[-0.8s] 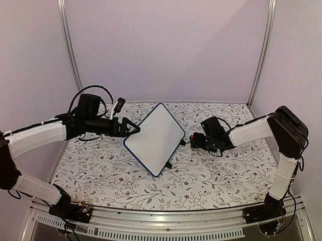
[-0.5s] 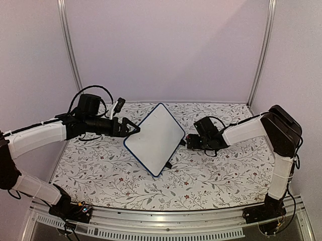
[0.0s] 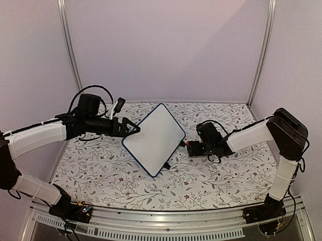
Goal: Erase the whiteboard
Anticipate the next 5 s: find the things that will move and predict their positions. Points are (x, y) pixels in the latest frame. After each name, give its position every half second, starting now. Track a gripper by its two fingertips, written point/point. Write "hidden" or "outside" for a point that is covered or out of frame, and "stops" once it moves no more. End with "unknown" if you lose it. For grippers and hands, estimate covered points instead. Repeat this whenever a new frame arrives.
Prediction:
blue-framed whiteboard: (154, 140) (154, 140) (154, 140) (154, 140) (154, 139) (153, 137) (155, 132) (161, 120) (163, 115) stops
robot's left gripper: (128, 130)/(139, 129) (128, 129)/(139, 129) (114, 115)/(127, 115) (87, 111)/(102, 112) (80, 118)/(98, 117) (74, 116)/(92, 115) (74, 117)/(92, 115) (72, 116)/(90, 114) (74, 116)/(91, 115) (75, 117)/(92, 115) (76, 117)/(94, 116)
robot's right gripper: (187, 149)/(203, 148) (185, 152)/(201, 149) (195, 136)/(213, 134) (223, 120)/(241, 119) (183, 165)/(199, 153) (164, 169)/(173, 162) (156, 156)/(158, 155) (153, 139)/(163, 139) (163, 144)/(184, 140) (232, 114)/(254, 116) (247, 107)/(267, 112)

